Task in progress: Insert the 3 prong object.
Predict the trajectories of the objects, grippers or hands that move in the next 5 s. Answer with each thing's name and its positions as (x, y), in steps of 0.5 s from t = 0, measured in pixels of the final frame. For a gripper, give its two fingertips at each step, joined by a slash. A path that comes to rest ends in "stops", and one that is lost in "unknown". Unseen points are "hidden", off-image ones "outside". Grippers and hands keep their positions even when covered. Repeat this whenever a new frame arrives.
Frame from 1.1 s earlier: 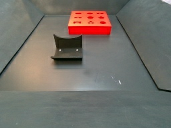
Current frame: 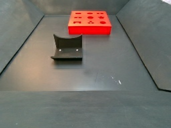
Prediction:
brown three-prong peg: hidden (90, 2) (89, 4) (89, 8) (92, 10) (93, 6) (91, 7) (92, 9) (91, 12) (90, 12) (89, 12)
robot gripper: outside outside outside (84, 5)/(94, 4) (87, 9)/(97, 8) (88, 5)/(99, 3) (86, 5)/(96, 5) (87, 8)/(97, 7) (86, 10)/(95, 10) (84, 11)/(94, 10) (84, 11)/(94, 10)

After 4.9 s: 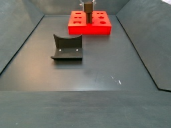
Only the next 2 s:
brown three-prong peg: (89, 13) (90, 12) (91, 14) (91, 18) (91, 20)
robot gripper: (83, 11)/(94, 10) (85, 10)/(95, 10) (86, 13)/(95, 13) (86, 17)/(95, 17) (86, 21)/(95, 20)

